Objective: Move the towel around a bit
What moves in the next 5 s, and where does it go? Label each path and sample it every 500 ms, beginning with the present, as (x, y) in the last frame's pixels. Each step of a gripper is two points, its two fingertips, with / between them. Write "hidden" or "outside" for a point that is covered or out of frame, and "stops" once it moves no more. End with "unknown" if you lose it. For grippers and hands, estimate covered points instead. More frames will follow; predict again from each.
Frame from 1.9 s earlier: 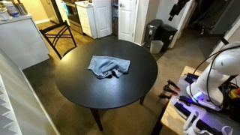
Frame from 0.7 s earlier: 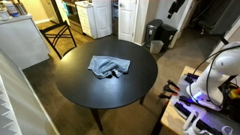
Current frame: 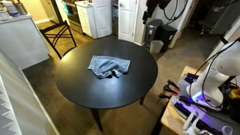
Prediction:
black robot gripper: (144, 24)/(144, 23) (136, 31)/(137, 30) (136, 31)/(137, 30) (128, 40)/(128, 39) (121, 49)/(121, 48) (119, 55)/(119, 53) (117, 61)/(117, 60) (115, 67)/(115, 66) (115, 68)/(115, 67) (117, 66)/(117, 65) (119, 65)/(119, 63)

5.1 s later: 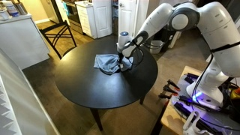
light blue towel: (113, 63) (126, 61) (125, 70) (117, 76) (112, 68) (116, 62) (125, 60) (123, 66) (119, 70) stops
black robot gripper: (119, 64)/(119, 63) (131, 62)/(131, 61) (130, 74)/(130, 73) (121, 79)/(121, 78) (116, 68)/(116, 66) (123, 62)/(123, 61) (131, 61)/(131, 60) (128, 68)/(128, 67) (124, 73)/(124, 72) (123, 71)/(123, 70) (123, 70)/(123, 69)

